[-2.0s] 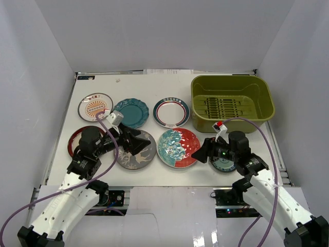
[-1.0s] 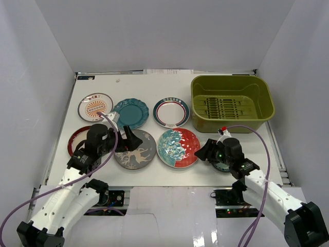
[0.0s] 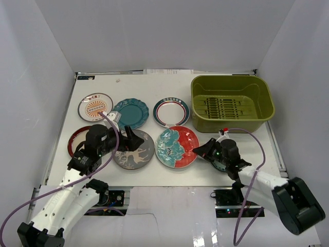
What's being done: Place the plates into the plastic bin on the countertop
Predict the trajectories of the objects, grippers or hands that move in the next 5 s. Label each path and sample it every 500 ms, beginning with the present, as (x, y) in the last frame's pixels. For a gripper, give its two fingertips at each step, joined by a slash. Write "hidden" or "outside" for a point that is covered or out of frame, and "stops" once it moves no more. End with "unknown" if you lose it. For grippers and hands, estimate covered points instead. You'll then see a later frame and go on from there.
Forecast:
red and teal floral plate: (177, 147) (179, 132) (222, 80) (222, 99) (222, 106) (221, 109) stops
grey reindeer plate: (134, 149) (134, 149) (134, 149) (134, 149) (134, 149) (134, 149) (134, 149) (133, 149) (139, 150) (160, 136) (192, 113)
robot's left gripper: (130, 139)/(143, 140) (128, 136)/(141, 138) (127, 135)/(140, 139) (129, 137)/(141, 142) (128, 137)/(141, 140) (126, 137)/(140, 138) (121, 135)/(135, 131) (114, 130)/(130, 126) (118, 131)/(131, 124) (116, 132)/(125, 122) (119, 135)/(126, 124)
robot's right gripper: (194, 150)/(194, 150) (197, 131)/(198, 131) (239, 83)/(239, 83) (239, 102)/(239, 103) (235, 104)/(242, 108) (233, 93)/(247, 101) (168, 136)/(170, 136) (150, 151)/(154, 152) (150, 149)/(150, 150) (177, 139)/(177, 139) (235, 82)/(236, 82)

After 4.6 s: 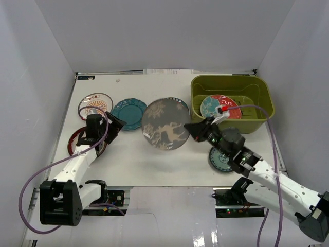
grey reindeer plate: (166, 124) (197, 111) (228, 98) (228, 100) (230, 103) (229, 111) (227, 113) stops
teal scalloped plate: (130, 114) (130, 114) (130, 114) (131, 113) (132, 113) (133, 119) (135, 120) (146, 114) (162, 113) (168, 117) (187, 111)
robot's left gripper: (117, 134)/(125, 123) (119, 136)/(126, 124) (121, 130)/(126, 119) (121, 126)/(124, 121) (122, 124)/(123, 122) (120, 126)/(121, 125) (120, 123)/(121, 122) (125, 114)/(126, 113) (142, 110)/(142, 109) (146, 109)/(147, 108) (134, 113)/(143, 117)
robot's right gripper: (186, 124)/(186, 124) (244, 83)/(244, 83) (244, 102)/(244, 103) (242, 102)/(243, 103) (238, 97)/(247, 106) (236, 109)/(248, 119) (230, 119)/(244, 125) (229, 99)/(243, 104) (188, 109)/(195, 106) (182, 110)/(182, 110) (221, 90)/(222, 90)

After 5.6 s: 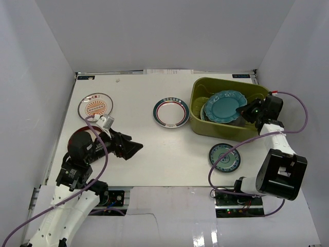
cream plate with dark red rim: (87, 144) (87, 144) (87, 144) (87, 144) (87, 143) (87, 144) (104, 153) (140, 125) (193, 96) (232, 96) (226, 107)
robot's left gripper: (132, 137)/(143, 144) (135, 142)/(145, 149) (132, 140)/(143, 145) (110, 119)/(125, 120) (96, 117)/(112, 118) (96, 119)/(112, 119) (97, 119)/(113, 119) (98, 115)/(114, 114) (110, 117)/(125, 114) (119, 123)/(132, 115) (111, 130)/(120, 117)
robot's right gripper: (238, 109)/(239, 110) (233, 111)/(245, 120) (231, 100)/(247, 105) (156, 118)/(163, 116) (107, 146)/(113, 145) (102, 145)/(103, 145) (122, 148)/(122, 148) (160, 115)/(160, 115) (223, 89)/(223, 89) (248, 105)/(248, 105) (242, 114)/(242, 115)

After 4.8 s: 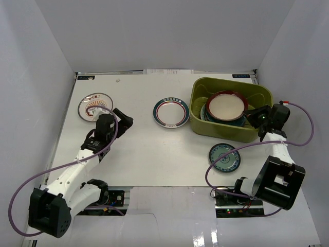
white plate with green rim: (171, 113) (171, 113) (171, 113) (171, 113) (171, 113) (169, 111) (169, 86) (213, 88) (228, 104) (231, 111) (232, 112)
white plate with orange sunburst: (96, 107) (96, 107) (96, 107) (96, 107) (96, 107) (96, 107) (89, 107) (89, 109) hidden hidden (231, 92)
robot's left gripper: (120, 129)/(131, 119) (102, 132)/(109, 118) (93, 130)/(100, 117) (98, 111)/(110, 105) (99, 114)/(113, 111) (102, 114)/(116, 113) (102, 115)/(109, 114) (103, 114)/(103, 114) (127, 100)/(127, 100) (180, 86)/(180, 86) (238, 101)/(238, 101)
robot's right gripper: (244, 112)/(244, 112) (236, 111)/(243, 119) (219, 98)/(231, 100) (155, 127)/(164, 115) (162, 130)/(167, 120) (161, 122)/(161, 122) (157, 105)/(157, 104) (202, 82)/(202, 82) (207, 105)/(209, 103) (216, 93)/(226, 92) (279, 90)/(279, 90)

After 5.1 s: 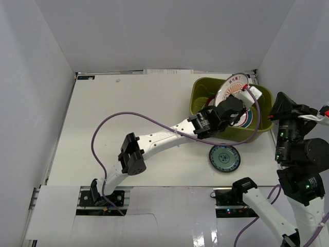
white plate with orange sunburst: (231, 92) (230, 103) (233, 111) (235, 113) stops
small blue patterned plate: (225, 157) (225, 157) (225, 157) (225, 157) (225, 157) (221, 159) (210, 160) (221, 122) (231, 106) (234, 112) (236, 115)
robot's left gripper: (239, 103)/(239, 103) (235, 105)/(243, 115) (233, 92)/(247, 106) (180, 142)/(191, 145) (192, 159)/(204, 159) (209, 155)/(212, 155) (192, 161)/(192, 161) (201, 114)/(201, 114) (218, 101)/(218, 101) (208, 100)/(224, 102) (164, 90)/(181, 96)
robot's right gripper: (280, 91)/(280, 91) (278, 103)/(278, 103) (269, 103)/(274, 105) (231, 111)/(236, 111) (225, 113)/(230, 113) (221, 116)/(226, 116) (221, 117)/(226, 117) (241, 111)/(246, 112) (253, 109)/(258, 110) (247, 108)/(253, 109) (221, 111)/(237, 109)

